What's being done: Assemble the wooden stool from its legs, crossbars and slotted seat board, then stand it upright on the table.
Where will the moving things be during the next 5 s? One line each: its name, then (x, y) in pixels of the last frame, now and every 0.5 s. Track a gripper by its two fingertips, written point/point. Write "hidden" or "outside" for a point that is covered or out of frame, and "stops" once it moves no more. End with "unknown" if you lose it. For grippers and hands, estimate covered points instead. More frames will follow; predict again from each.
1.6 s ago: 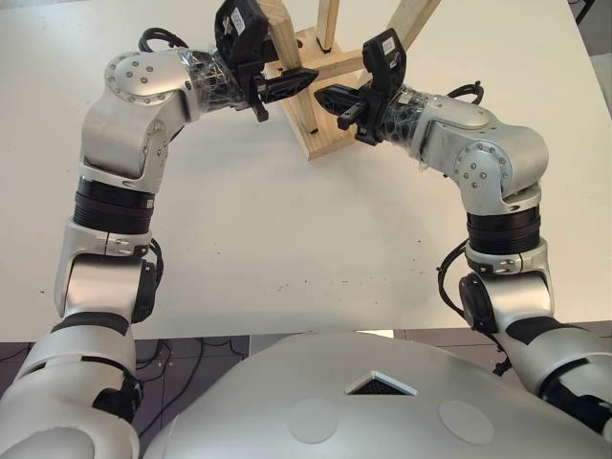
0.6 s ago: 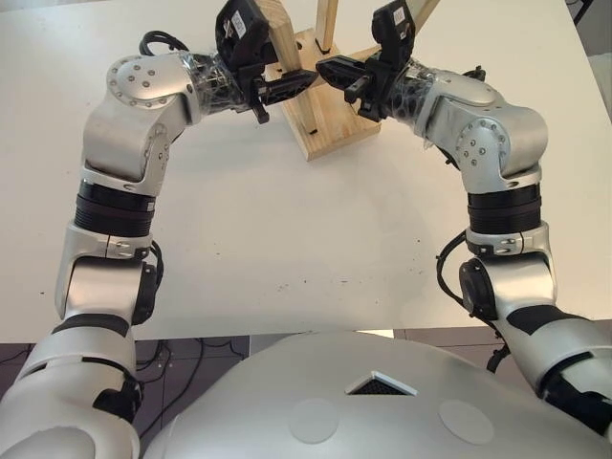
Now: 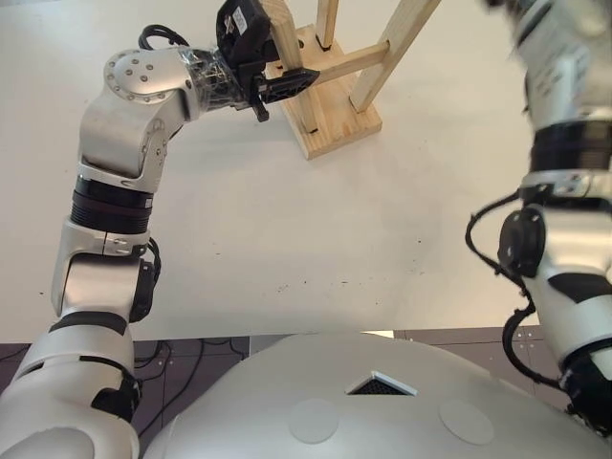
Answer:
wooden stool: (325, 57) (302, 72) (280, 87) (267, 96) (270, 98) (274, 99) (273, 99) (285, 86) (301, 74) (302, 74) (295, 90)
left gripper: (319, 73)/(305, 63) (289, 113)/(276, 95) (259, 154)/(247, 127) (242, 168)/(226, 137) (244, 144)/(218, 115) (246, 120)/(210, 92) (267, 132)/(253, 120) (228, 104)/(220, 99) (220, 119)/(214, 116) (269, 170)/(265, 166) (268, 145)/(264, 141)
right gripper: outside outside outside (339, 94)/(343, 88) (339, 88)/(343, 83) (339, 82)/(344, 78) (336, 77)/(341, 71) (304, 123)/(308, 118) (281, 159)/(284, 155) outside (289, 84)/(291, 77)

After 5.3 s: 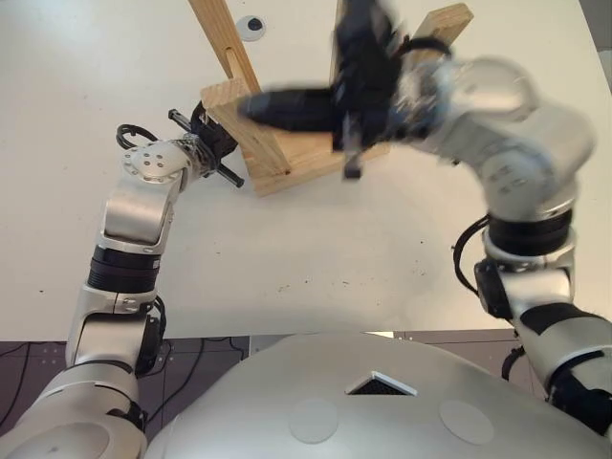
wooden stool: (308, 103) (301, 114) (295, 125) (291, 132) (291, 132) (286, 131) (285, 127) (286, 123) (286, 119) (288, 118) (294, 116)
left gripper: (244, 129)/(239, 125) (236, 128)/(232, 124) (228, 128)/(224, 123) (220, 138)/(214, 124) (240, 187)/(230, 167) (243, 194)/(235, 179) (245, 191)/(237, 177) (249, 188)/(240, 175) (251, 186)/(242, 173) stops
right gripper: (238, 109)/(242, 103) (293, 112)/(296, 105) (348, 114)/(350, 107) (386, 145)/(390, 123) (364, 198)/(372, 168) (348, 196)/(356, 179) (348, 183)/(354, 170) (349, 170)/(356, 157) (351, 160)/(358, 147) (347, 158)/(356, 143) (353, 159)/(363, 143)

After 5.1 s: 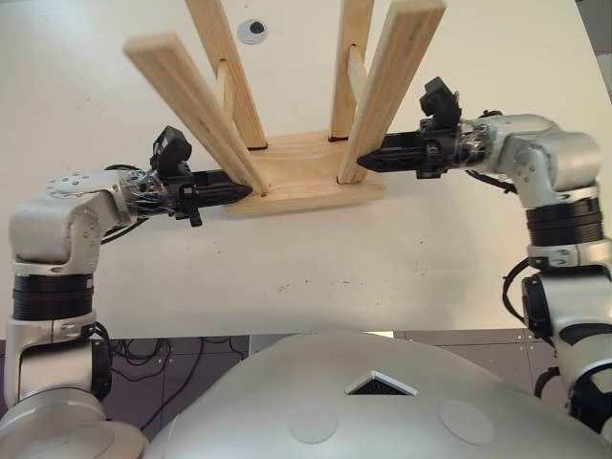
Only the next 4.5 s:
wooden stool: (296, 115) (315, 105) (327, 94) (328, 90) (328, 90) (329, 90) (334, 87) (325, 59) (326, 41) (327, 23)
left gripper: (253, 190)/(247, 175) (259, 115)/(252, 119) (213, 92)/(207, 100) (225, 93)/(219, 101) (227, 171)/(214, 151) (259, 150)/(248, 129) (256, 145)/(247, 128) (222, 98)/(216, 94) outside outside
right gripper: (357, 161)/(366, 144) (353, 122)/(356, 127) (366, 99)/(369, 105) (389, 70)/(401, 97) (416, 174)/(427, 151) (382, 167)/(394, 142) (388, 155)/(399, 138) (409, 100)/(418, 96) (426, 56)/(441, 53) (444, 13)/(464, 9)

